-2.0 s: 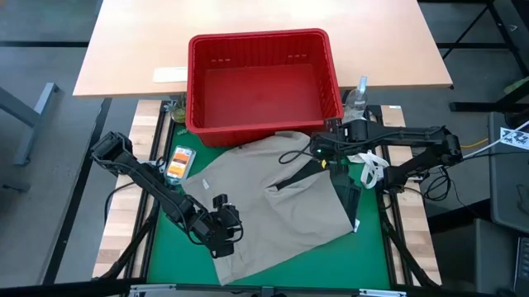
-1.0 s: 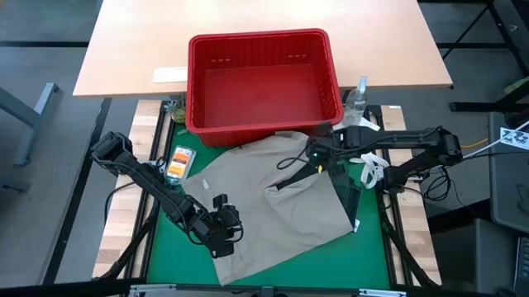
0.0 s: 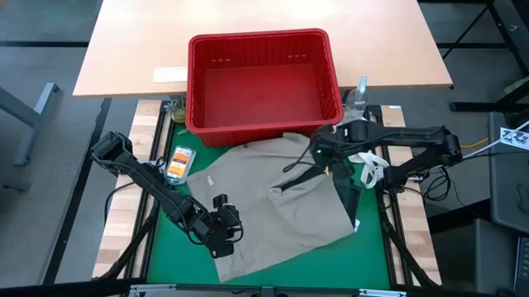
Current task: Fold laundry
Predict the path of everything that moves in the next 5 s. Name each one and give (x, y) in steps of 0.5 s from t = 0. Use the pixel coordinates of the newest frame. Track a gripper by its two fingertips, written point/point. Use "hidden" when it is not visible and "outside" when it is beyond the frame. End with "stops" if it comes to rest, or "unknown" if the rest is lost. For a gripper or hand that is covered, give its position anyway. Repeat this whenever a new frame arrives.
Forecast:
left gripper: (234, 232)/(232, 235) (236, 232)/(234, 241) (239, 235)/(239, 247) (240, 242)/(240, 254) (240, 252)/(238, 265) (234, 267)/(242, 280) (232, 268)/(240, 282) (232, 268)/(239, 282) (231, 266)/(234, 280) (229, 266)/(228, 281) (226, 267)/(226, 280)
right gripper: (317, 153)/(318, 156) (317, 152)/(320, 157) (319, 153)/(322, 164) (322, 165)/(326, 179) (326, 183)/(329, 198) (333, 217)/(342, 227) (334, 233)/(348, 237) (336, 232)/(349, 235) (339, 230)/(343, 232) stops

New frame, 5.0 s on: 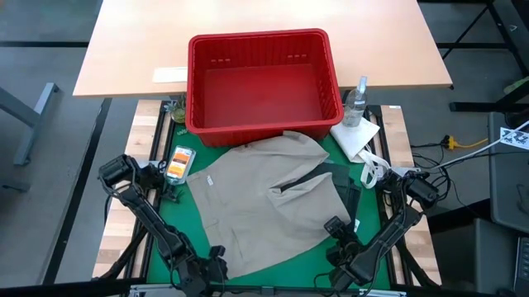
left gripper: (226, 267)/(226, 280) (225, 266)/(226, 280) (225, 269)/(226, 277) (222, 273)/(224, 275) (217, 276)/(219, 279) stops
right gripper: (340, 230)/(342, 232) (340, 230)/(342, 232) (340, 230)/(342, 232) (339, 231)/(342, 233) (337, 235)/(340, 236) (334, 236)/(338, 238) (330, 237)/(336, 240) (327, 239)/(337, 241) (325, 240)/(337, 244) (324, 243)/(336, 247) (323, 246)/(336, 249)

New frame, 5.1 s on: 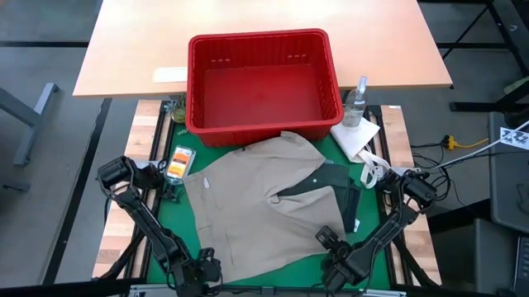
beige shorts: (262, 205) (262, 205) (262, 205) (262, 205) (262, 205) (262, 205) (262, 205) (261, 207) (256, 215) (251, 223) (239, 215)
left gripper: (215, 276)/(218, 281) (216, 274)/(220, 282) (217, 271)/(221, 283) (218, 270)/(222, 282) (218, 271)/(222, 279) (219, 273)/(222, 278) (220, 274)/(221, 276) (216, 274)/(218, 277) (207, 280)/(209, 283) (199, 284)/(201, 286) (188, 276)/(190, 279)
right gripper: (323, 247)/(336, 250) (326, 246)/(335, 249) (330, 246)/(334, 248) (331, 246)/(334, 247) (331, 246)/(334, 247) (331, 246)/(334, 247) (332, 247)/(335, 248) (331, 251)/(334, 253) (330, 261)/(332, 262) (329, 262)/(332, 264) (298, 226)/(301, 228)

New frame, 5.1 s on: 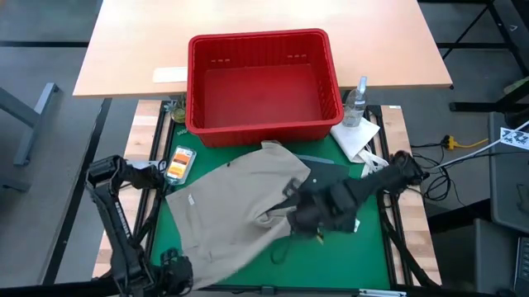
beige shorts: (236, 214) (242, 200) (243, 189) (244, 182) (245, 180) stops
left gripper: (185, 275)/(187, 277) (179, 245)/(180, 247) (177, 213)/(180, 216) (180, 197)/(183, 199) (186, 190)/(189, 193) (191, 184)/(194, 187) (184, 187)/(196, 194) (178, 205)/(194, 214) (192, 215)/(205, 224) (211, 222)/(219, 231) (225, 227)/(230, 235)
right gripper: (291, 218)/(293, 220) (286, 167)/(288, 168) (281, 141)/(283, 143) (278, 131)/(280, 132) (276, 130)/(278, 131) (274, 128)/(277, 130) (274, 125)/(285, 129) (281, 142)/(292, 151) (286, 158)/(295, 168) (290, 171)/(298, 182) (293, 182)/(300, 192)

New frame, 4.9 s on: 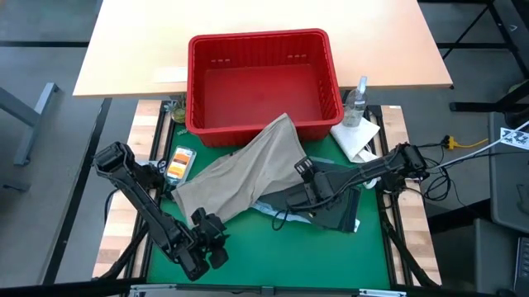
beige shorts: (244, 176) (244, 176) (244, 176) (244, 177) (246, 186) (247, 192) (247, 196) (244, 199) (240, 203) stops
left gripper: (226, 228)/(230, 236) (221, 222)/(229, 231) (215, 218)/(226, 226) (210, 217)/(214, 221) (209, 224)/(212, 226) (207, 230)/(210, 232) (205, 234)/(208, 237) (202, 238)/(204, 241) (196, 245)/(199, 247) stops
right gripper: (293, 182)/(300, 193) (294, 183)/(300, 190) (297, 184)/(300, 187) (300, 185)/(302, 187) (307, 195)/(309, 198) (311, 201)/(313, 204) (311, 203)/(315, 207) (305, 198)/(313, 206) (291, 180)/(301, 191) (275, 169)/(285, 180) (272, 166)/(280, 175)

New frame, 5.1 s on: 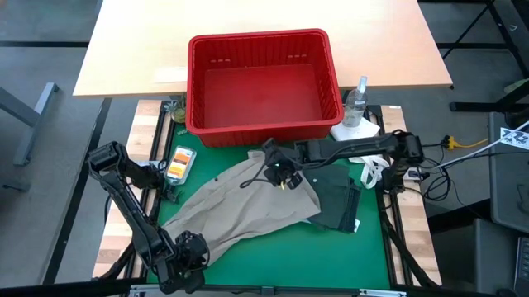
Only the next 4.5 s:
left gripper: (196, 245)/(199, 248) (197, 246)/(201, 250) (205, 249)/(208, 256) (212, 249)/(214, 258) (216, 247)/(218, 254) (216, 247)/(218, 254) (216, 247)/(218, 254) (218, 243)/(221, 251) (222, 239)/(225, 247) (210, 236)/(219, 247)
right gripper: (272, 166)/(279, 174) (273, 163)/(275, 166) (269, 158)/(272, 160) (266, 153)/(269, 156) (264, 151)/(270, 155) (265, 150)/(275, 157) (268, 148)/(279, 157) (274, 181)/(284, 192) (286, 200)/(297, 211) (289, 211)/(300, 220)

